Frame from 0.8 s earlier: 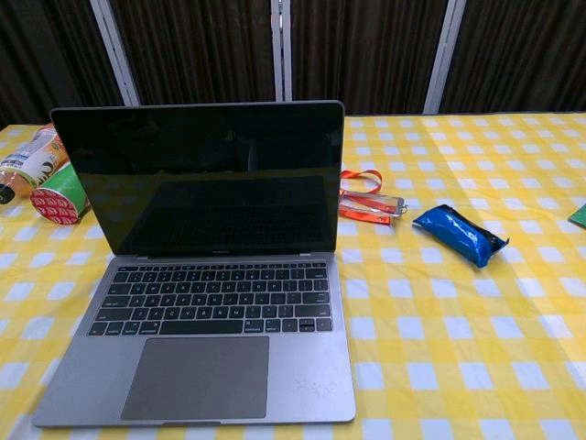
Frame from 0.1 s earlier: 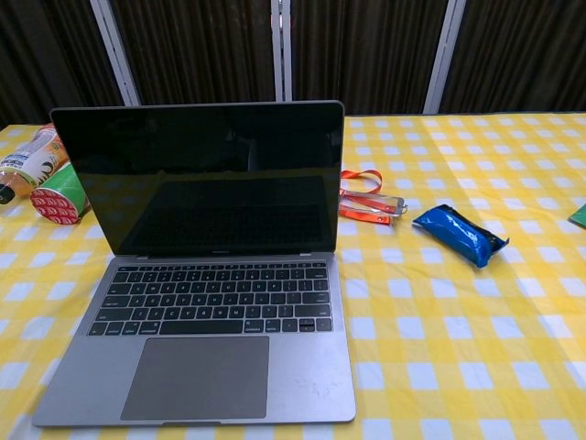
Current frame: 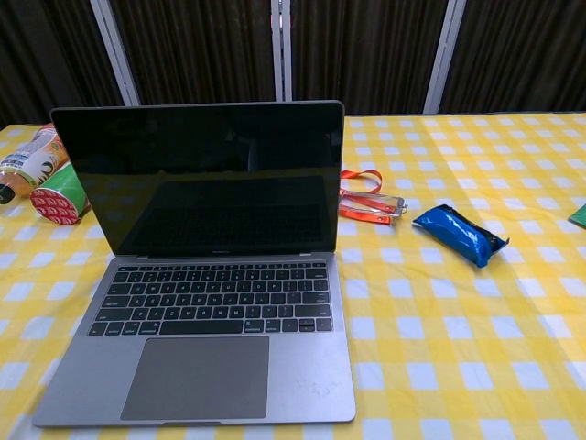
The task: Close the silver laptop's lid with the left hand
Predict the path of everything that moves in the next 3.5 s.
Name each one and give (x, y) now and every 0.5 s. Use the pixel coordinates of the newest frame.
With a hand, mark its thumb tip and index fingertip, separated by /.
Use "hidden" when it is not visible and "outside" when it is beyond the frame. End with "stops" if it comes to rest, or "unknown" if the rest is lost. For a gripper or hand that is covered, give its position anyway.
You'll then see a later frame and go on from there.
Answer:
silver laptop: (201, 264) (201, 264) (201, 265) (201, 272) (200, 294) (197, 326) (196, 338) (199, 339)
black and white robot hand: outside outside (94, 80)/(161, 103) (80, 97)/(156, 120) (64, 135)/(151, 159) (67, 206)/(154, 229) (103, 274)/(179, 296) (114, 287)/(186, 308)

